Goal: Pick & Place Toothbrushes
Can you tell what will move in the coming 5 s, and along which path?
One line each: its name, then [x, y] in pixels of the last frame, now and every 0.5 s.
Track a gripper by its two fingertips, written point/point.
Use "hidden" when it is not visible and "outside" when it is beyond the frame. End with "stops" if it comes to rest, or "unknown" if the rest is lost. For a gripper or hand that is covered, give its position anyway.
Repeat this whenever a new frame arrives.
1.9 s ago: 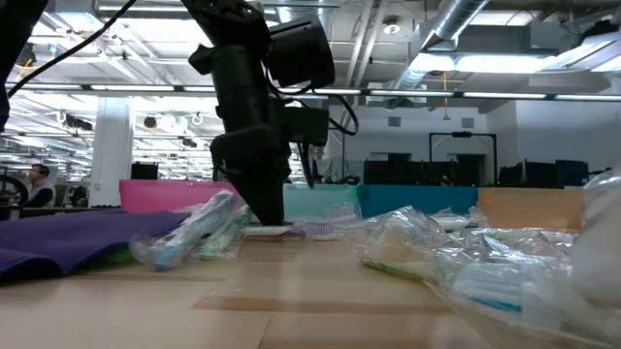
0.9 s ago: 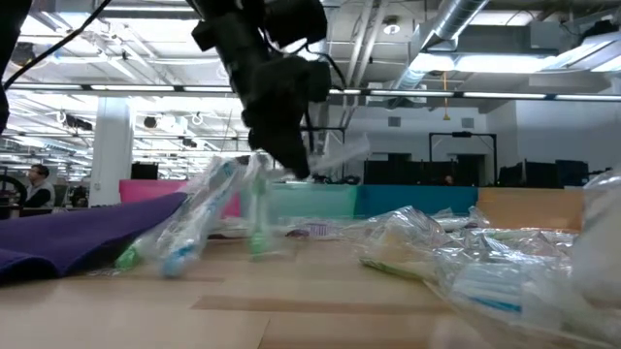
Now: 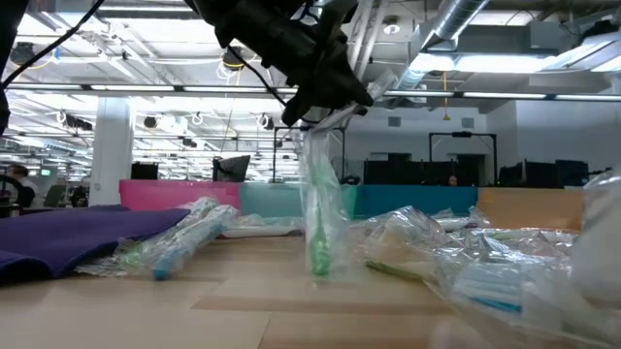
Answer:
wrapped purple and white toothbrush: [344, 113] [336, 99] hidden hidden hidden hidden hidden hidden hidden hidden hidden
wrapped green toothbrush: [319, 208] [329, 257] stops
robot's left gripper: [366, 110]/[368, 106] [363, 64]/[365, 60] outside outside outside outside outside outside outside outside outside
robot's right gripper: outside outside outside outside outside outside outside outside outside outside [319, 6]/[322, 13]

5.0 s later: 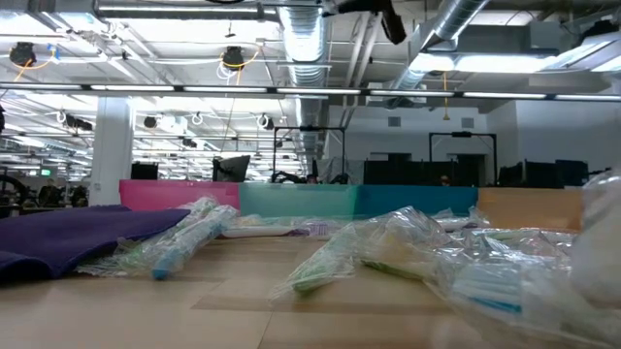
wrapped purple and white toothbrush: hidden [303, 128] [290, 163] [285, 186] hidden hidden hidden hidden [296, 178] [299, 181] hidden
robot's right gripper: [319, 6]/[322, 13] [295, 105]/[299, 110] [287, 169]/[293, 171] [279, 192]/[285, 193] [280, 198]/[285, 200] [278, 199]/[283, 201] [273, 190]/[279, 192] [276, 189]/[282, 192] [298, 176]/[303, 178] [294, 179]/[299, 181] [274, 194]/[280, 197]

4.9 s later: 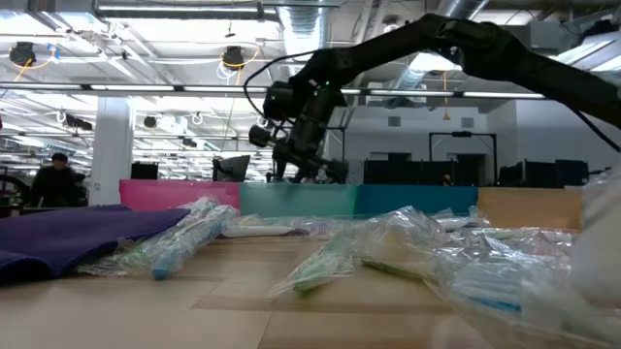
robot's right gripper: [277, 194]/[283, 197] [269, 196]/[275, 199] [261, 193]/[272, 198] [256, 186]/[276, 198] [255, 138]/[273, 153] [276, 43]/[286, 59] outside outside outside outside outside

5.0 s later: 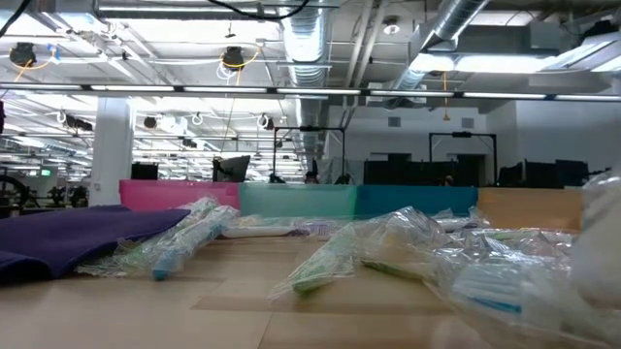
wrapped green and white toothbrush: [162, 239] [162, 239] [162, 239] [162, 239] [162, 239] [162, 239] [161, 241] [160, 244] [157, 246] [153, 247] [147, 246]
robot's left gripper: outside [292, 10]/outside [248, 54]/[254, 23] [238, 59]/[267, 28] [202, 155]/[235, 136] [209, 198]/[244, 180] [203, 212]/[239, 196] [194, 226]/[229, 212] [207, 232]/[240, 220] [193, 264]/[227, 256] [206, 256]/[214, 254]

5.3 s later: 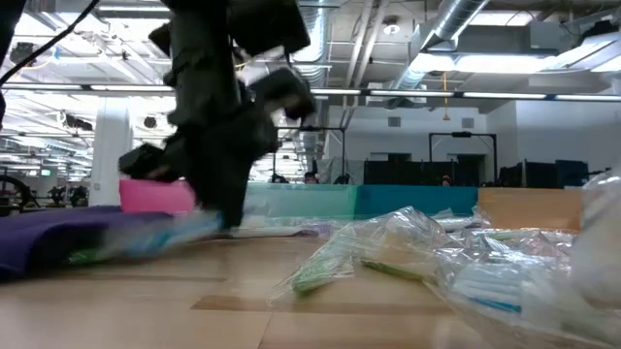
robot's left gripper: [228, 227]/[231, 225] [301, 66]/[302, 65] outside outside outside outside outside outside outside outside outside

